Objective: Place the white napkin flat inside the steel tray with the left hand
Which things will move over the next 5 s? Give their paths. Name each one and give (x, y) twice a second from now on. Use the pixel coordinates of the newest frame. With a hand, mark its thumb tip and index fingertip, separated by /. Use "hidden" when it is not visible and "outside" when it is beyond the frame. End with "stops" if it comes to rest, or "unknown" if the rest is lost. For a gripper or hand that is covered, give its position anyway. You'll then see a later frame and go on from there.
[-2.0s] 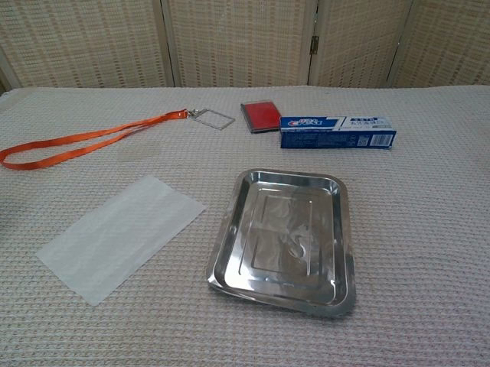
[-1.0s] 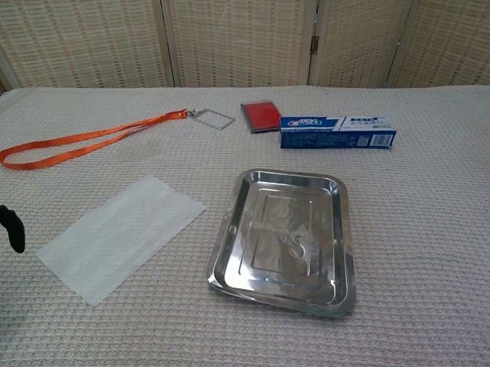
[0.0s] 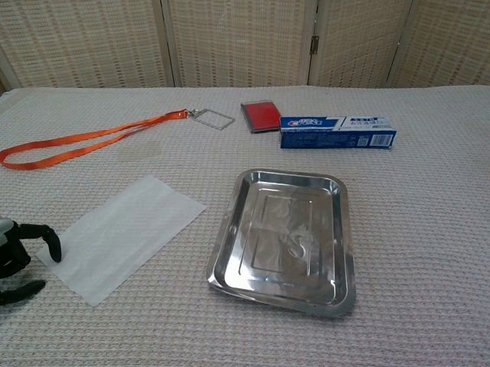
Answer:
white napkin: (120, 236) (120, 236) (122, 236) (127, 226) (130, 203) (136, 163) (142, 119) (179, 101) (235, 90) (288, 166) (313, 223)
left hand: (43, 284)/(57, 259) (54, 276)/(70, 255) (57, 271)/(62, 265) (59, 255)/(63, 250) (59, 204)/(62, 200) (74, 131)/(76, 126) (100, 59)/(100, 53) (144, 37)/(145, 32) (203, 31)/(204, 26) (255, 129)/(257, 124) (259, 208)/(263, 204)

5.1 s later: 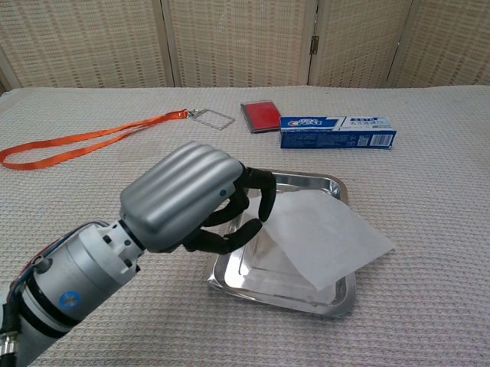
white napkin: (317, 233) (302, 233) (281, 226) (266, 227) (269, 231) (263, 226) (263, 226) (263, 226) (263, 227) (264, 224) (264, 222)
left hand: (259, 222)/(263, 219) (241, 228)/(245, 224) (219, 231)/(223, 227) (207, 244)/(211, 240) (213, 259)/(221, 248) (201, 270)/(227, 233) (153, 227)/(197, 207) (154, 239)/(202, 219) (162, 254)/(210, 238) (168, 262)/(215, 246) (176, 266)/(225, 251)

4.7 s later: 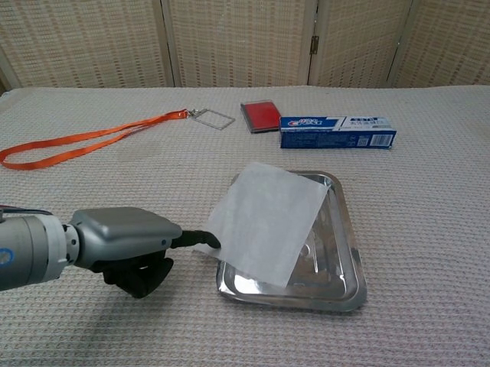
white napkin: (264, 222) (264, 222) (265, 227) (266, 232) (267, 235) (273, 236) (281, 238) (281, 238) (281, 238) (285, 238) (287, 238)
left hand: (170, 261)/(218, 246) (180, 269)/(230, 254) (185, 276)/(235, 260) (192, 286)/(242, 269) (207, 300)/(258, 283) (223, 309)/(275, 289) (246, 311)/(296, 294) (236, 280)/(285, 262) (224, 285)/(271, 268) (228, 295)/(276, 277) (233, 298)/(282, 280)

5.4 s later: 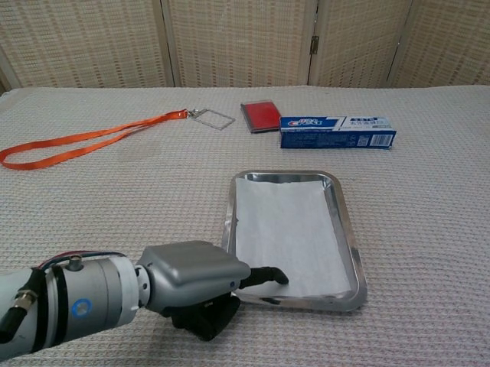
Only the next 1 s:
left hand: (237, 300)/(286, 282) (203, 232)/(255, 208) outside

